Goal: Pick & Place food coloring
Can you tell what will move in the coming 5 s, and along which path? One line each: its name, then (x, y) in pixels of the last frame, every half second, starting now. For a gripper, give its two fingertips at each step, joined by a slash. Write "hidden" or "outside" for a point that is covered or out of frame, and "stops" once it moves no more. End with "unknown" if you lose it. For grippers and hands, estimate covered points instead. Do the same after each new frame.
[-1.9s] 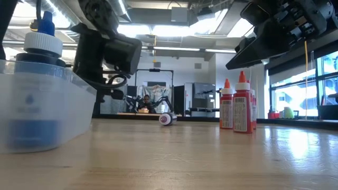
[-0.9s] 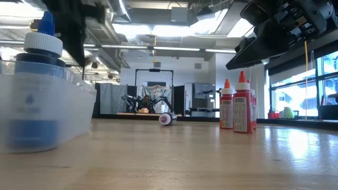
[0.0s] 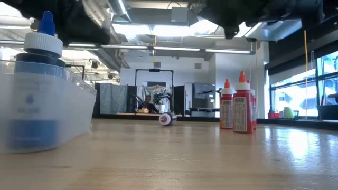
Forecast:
green food coloring bottle: (106, 25) (121, 6) (124, 4) (125, 3) (127, 2) (129, 2) (130, 1) (130, 1) (129, 1) hidden hidden
robot's left gripper: (109, 42)/(110, 39) (130, 26)/(130, 23) (133, 23)/(132, 19) (134, 18)/(133, 15) (135, 18)/(134, 14) (136, 16)/(135, 12) (136, 16)/(135, 13) (135, 15)/(134, 11) (134, 14)/(132, 10) (135, 14)/(133, 9) (136, 10)/(134, 6)
robot's right gripper: (205, 4)/(200, 14) outside (127, 1)/(130, 10) (128, 1)/(129, 7) (128, 1)/(129, 8) (127, 0)/(129, 10) outside/(129, 11) (127, 0)/(129, 8) (127, 1)/(128, 7) outside/(128, 6) outside/(128, 4)

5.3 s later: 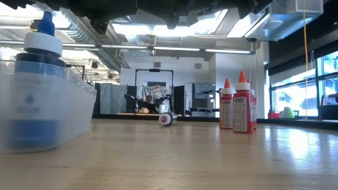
green food coloring bottle: hidden hidden (133, 12) (139, 30) (144, 42) (146, 42) (147, 41) (147, 40) (149, 41) stops
robot's left gripper: (136, 8)/(135, 4) (136, 8)/(135, 3) (136, 14)/(134, 6) (130, 33)/(124, 22) (126, 33)/(116, 21) (138, 32)/(130, 28) (139, 27)/(127, 35) (143, 26)/(127, 32) (159, 34)/(143, 42) (153, 39)/(145, 43) (152, 38)/(144, 41)
robot's right gripper: outside/(128, 1) outside outside/(128, 2) (134, 27)/(135, 31) (142, 43)/(143, 47) (142, 42)/(143, 47) (142, 39)/(143, 46) (142, 38)/(144, 45) (146, 40)/(146, 48) stops

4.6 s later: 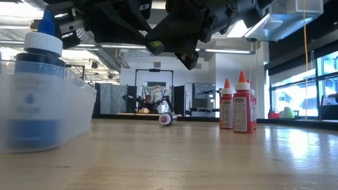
green food coloring bottle: (151, 42) (149, 43) (126, 49) (79, 58) hidden hidden hidden hidden hidden hidden hidden
robot's left gripper: (152, 39)/(145, 42) (151, 39)/(143, 42) (135, 49)/(130, 49) (79, 57)/(75, 54) (53, 74)/(49, 72) (47, 96)/(43, 96) (50, 100)/(45, 100) (50, 100)/(45, 100) (64, 71)/(61, 71) (76, 76)/(76, 78) (93, 92)/(92, 94)
robot's right gripper: (147, 39)/(147, 47) (147, 37)/(147, 48) (166, 46)/(168, 61) (174, 61)/(176, 71) (175, 61)/(177, 71) (176, 60)/(177, 70) (176, 60)/(177, 70) (176, 60)/(177, 70) (176, 60)/(177, 70) (176, 61)/(176, 70) (178, 63)/(177, 71)

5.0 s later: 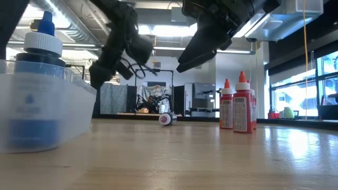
robot's left gripper: (93, 92)/(92, 94) (84, 104)/(83, 105) (89, 108)/(88, 110) (83, 111)/(82, 113) (81, 116)/(80, 117) (85, 118)/(85, 119) (84, 117)/(83, 118) (83, 118)/(83, 119) (83, 115)/(82, 117) (77, 110)/(75, 112) (77, 110)/(76, 112)
robot's right gripper: (178, 63)/(177, 71) (173, 57)/(174, 67) (163, 44)/(167, 59) (160, 39)/(164, 55) (160, 39)/(164, 55) (161, 41)/(165, 56) (162, 43)/(166, 58) stops

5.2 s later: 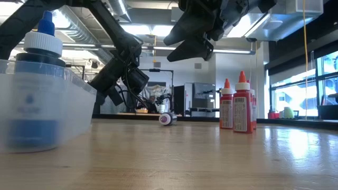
robot's left gripper: (77, 109)/(76, 112) (72, 104)/(69, 108) (85, 92)/(85, 93) (93, 80)/(99, 81) (69, 97)/(79, 99) (83, 94)/(95, 94) (70, 105)/(83, 107) (66, 111)/(78, 114) (68, 117)/(78, 120) (70, 117)/(76, 119) (87, 104)/(91, 105)
robot's right gripper: (164, 44)/(168, 60) (164, 44)/(168, 60) (169, 50)/(172, 64) (188, 71)/(188, 80) (190, 79)/(187, 84) (192, 106)/(189, 107) (192, 103)/(188, 105) (203, 103)/(193, 104) stops

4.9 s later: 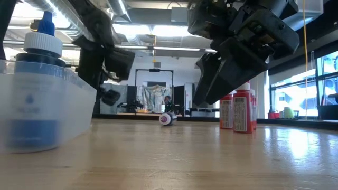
blue food coloring bottle: (39, 89) (39, 89) (39, 89) (47, 89) (48, 90) (48, 90) (48, 90) (48, 90) (47, 89) (46, 89) (45, 88)
robot's left gripper: (81, 108)/(85, 110) (101, 91)/(106, 91) (98, 94)/(102, 94) (95, 101)/(99, 101) (97, 94)/(101, 94) (88, 78)/(91, 77) (75, 88)/(78, 87) (75, 93)/(78, 92) (76, 103)/(79, 102) (77, 111)/(81, 111) (77, 110)/(82, 111)
robot's right gripper: (205, 103)/(194, 104) (202, 104)/(191, 104) (189, 91)/(179, 93) (185, 88)/(177, 91) (182, 85)/(174, 89) (182, 86)/(174, 89) (174, 88)/(171, 92) (171, 86)/(169, 90) stops

